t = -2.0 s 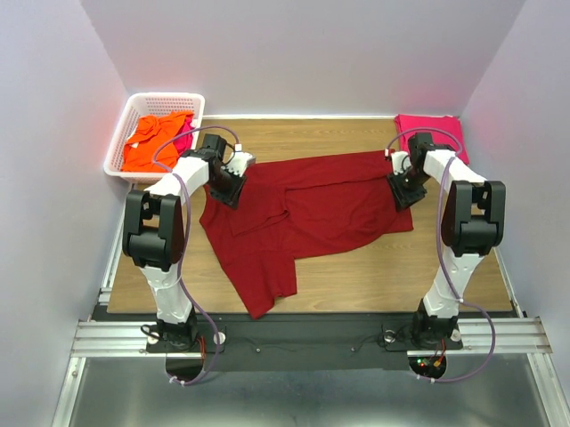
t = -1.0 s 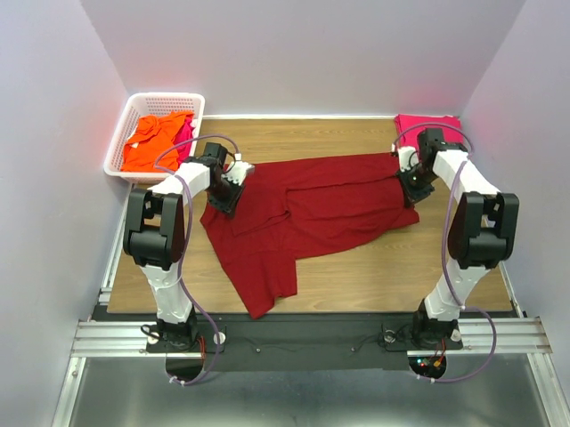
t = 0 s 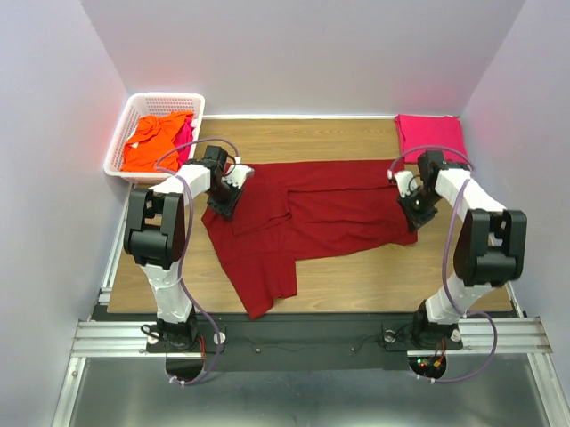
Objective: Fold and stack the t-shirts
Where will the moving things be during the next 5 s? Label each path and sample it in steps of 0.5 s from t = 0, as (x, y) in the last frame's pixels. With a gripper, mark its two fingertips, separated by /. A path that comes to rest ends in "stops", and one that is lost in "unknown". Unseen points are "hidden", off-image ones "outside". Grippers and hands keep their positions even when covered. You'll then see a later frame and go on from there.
dark red t-shirt: (299, 222) (301, 222) (301, 222) (302, 217) (303, 205) (303, 200) (303, 206) stops
robot's left gripper: (228, 217)/(231, 219) (226, 212)/(231, 216) (230, 205)/(235, 208) (231, 189)/(235, 191) (224, 181)/(229, 185) (232, 249)/(235, 254) (223, 264)/(225, 269) (226, 239)/(229, 245) stops
robot's right gripper: (411, 233)/(411, 233) (412, 243)/(421, 235) (393, 197)/(397, 195) (386, 185)/(389, 184) (380, 185)/(388, 183) (393, 228)/(397, 226) (399, 240)/(406, 235) (406, 238)/(412, 231) (408, 249)/(412, 243) stops

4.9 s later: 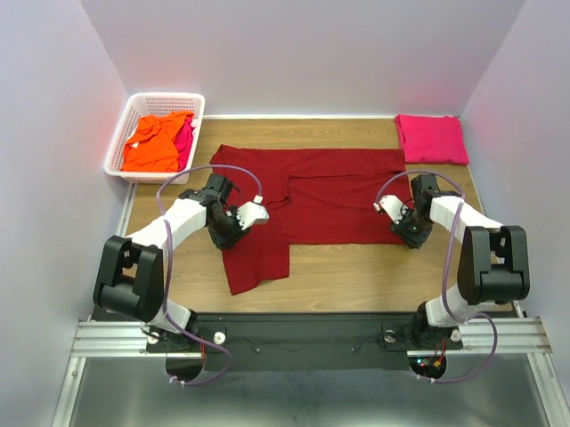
dark red t-shirt: (303, 206) (303, 206) (302, 206) (302, 215) (305, 204) (306, 197) (306, 193) stops
robot's left gripper: (229, 241)/(231, 248) (226, 248)/(229, 255) (221, 254)/(221, 254) (214, 258)/(214, 258) (212, 219)/(212, 219) (219, 195)/(219, 195) (220, 189)/(220, 189) (221, 188)/(221, 188) (218, 183)/(220, 186) (200, 203)/(207, 208) (207, 219)/(214, 222)
robot's right gripper: (410, 246)/(414, 241) (413, 241)/(413, 241) (414, 240)/(414, 240) (421, 243)/(421, 243) (421, 217)/(421, 217) (411, 189)/(411, 189) (406, 182)/(406, 182) (402, 178)/(402, 178) (400, 179)/(404, 174) (414, 190)/(422, 187) (402, 209)/(408, 208)

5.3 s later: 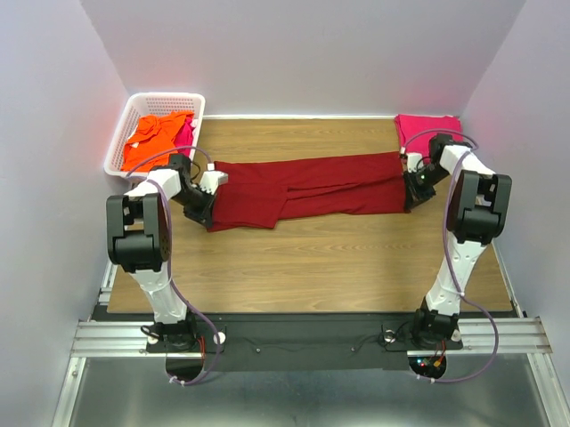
dark red t-shirt: (305, 190) (307, 209) (309, 213) stops
robot's left gripper: (211, 226)/(211, 226) (203, 244)/(203, 244) (199, 231)/(208, 238) (207, 234)/(214, 241) (208, 229)/(215, 236) (208, 236)/(215, 243) (208, 238)/(214, 244) (208, 241)/(215, 248) (211, 241)/(215, 244) (214, 243)/(214, 243) (213, 236)/(213, 236)
robot's right gripper: (407, 210)/(407, 210) (417, 232)/(417, 232) (400, 216)/(409, 210) (302, 244)/(309, 236) (268, 266)/(278, 261) (263, 256)/(265, 255) (263, 243)/(263, 243) (261, 243)/(266, 241) (267, 255)/(275, 253) (267, 254)/(274, 253) (271, 251)/(271, 251)

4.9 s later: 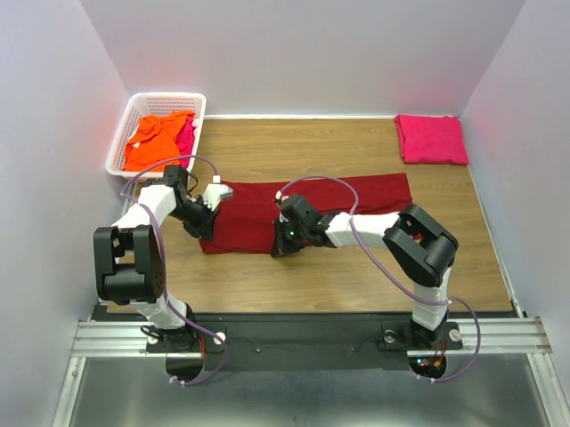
robot's left gripper: (213, 239)/(213, 239) (212, 226)/(215, 230) (213, 223)/(221, 235) (226, 240)/(231, 249) (232, 241)/(234, 244) (233, 220)/(233, 220) (232, 193)/(232, 193) (233, 182)/(233, 182) (233, 184)/(233, 184) (230, 199)/(230, 199) (228, 218)/(231, 220)
robot's right gripper: (272, 254)/(272, 254) (272, 228)/(272, 228) (271, 218)/(271, 218) (272, 210)/(272, 210) (273, 213)/(273, 213) (274, 208)/(274, 208) (276, 197)/(276, 197) (282, 196)/(282, 196) (284, 201)/(284, 201) (285, 208)/(285, 208) (284, 214)/(289, 216)

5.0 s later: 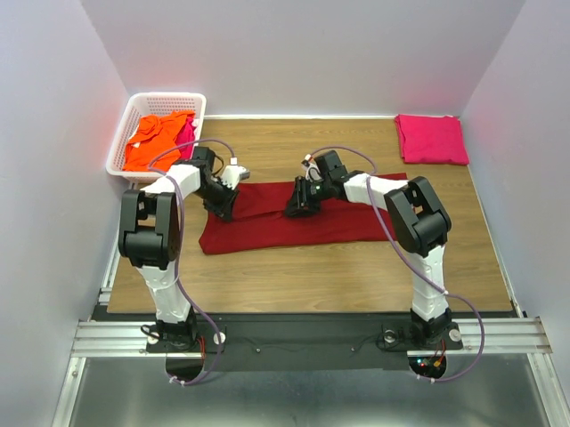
dark red t-shirt: (309, 213) (309, 213) (309, 212) (307, 208) (305, 205) (298, 217) (286, 235) (284, 238) (285, 234) (286, 230) (285, 223)
robot's left gripper: (228, 218)/(231, 220) (235, 195)/(239, 198) (244, 212)/(246, 213) (240, 197)/(243, 198) (233, 186)/(238, 188) (231, 187)/(234, 188) (244, 154)/(252, 158) (242, 180)/(247, 182) (265, 166)/(269, 168) (247, 150)/(255, 153) (256, 170)/(261, 171)
robot's right gripper: (284, 214)/(289, 216) (295, 193)/(297, 193) (279, 198)/(282, 199) (288, 202)/(295, 202) (362, 201)/(367, 199) (360, 231)/(364, 228) (321, 249)/(324, 243) (313, 250)/(315, 247) (309, 260)/(313, 258) (315, 181)/(320, 179) (310, 178)/(314, 178)

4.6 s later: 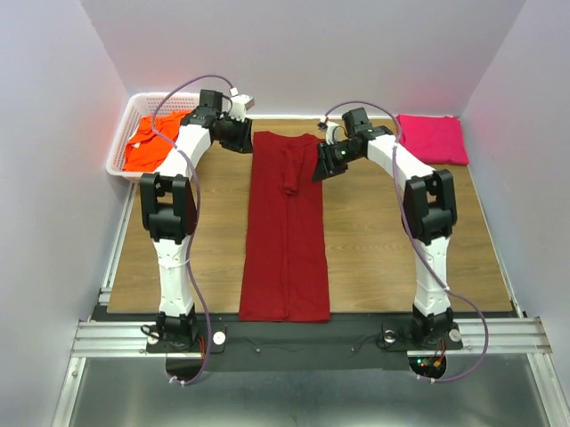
dark red t-shirt: (286, 230) (285, 222) (286, 213) (289, 202) stops
robot's left gripper: (246, 148)/(254, 151) (256, 172)/(261, 173) (256, 160)/(261, 161) (252, 149)/(263, 152) (220, 96)/(245, 111) (230, 179)/(237, 206) (251, 257)/(247, 280) (257, 268)/(253, 283) (258, 274)/(255, 286) (258, 275)/(257, 280) (259, 275)/(258, 279)
robot's right gripper: (313, 181)/(317, 180) (311, 177)/(314, 176) (311, 160)/(315, 160) (307, 151)/(317, 150) (311, 130)/(329, 119) (318, 209)/(322, 183) (327, 288)/(322, 273) (326, 290)/(322, 279) (320, 284)/(318, 276) (324, 286)/(321, 268) (318, 282)/(317, 274)

